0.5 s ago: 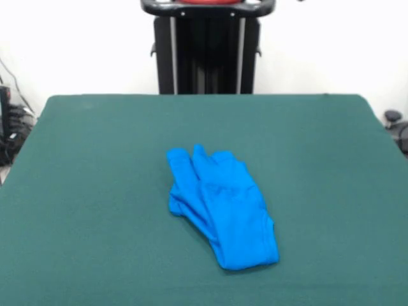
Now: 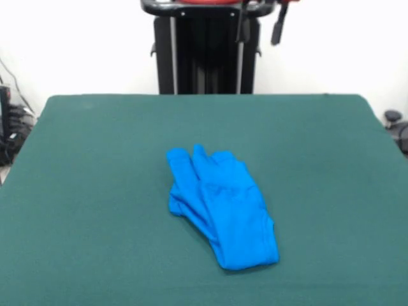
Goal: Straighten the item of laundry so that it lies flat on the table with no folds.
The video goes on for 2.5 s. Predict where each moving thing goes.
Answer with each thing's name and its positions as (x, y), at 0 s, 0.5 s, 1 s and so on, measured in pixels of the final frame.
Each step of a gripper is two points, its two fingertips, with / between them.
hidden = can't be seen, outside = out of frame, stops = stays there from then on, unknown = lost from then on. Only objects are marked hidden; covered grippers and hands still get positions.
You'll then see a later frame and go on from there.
gripper: (273, 46)/(249, 45) (263, 71)/(240, 70) (254, 89)/(231, 88) (250, 105)/(228, 105) (248, 121)/(225, 120) (244, 138)/(221, 138)

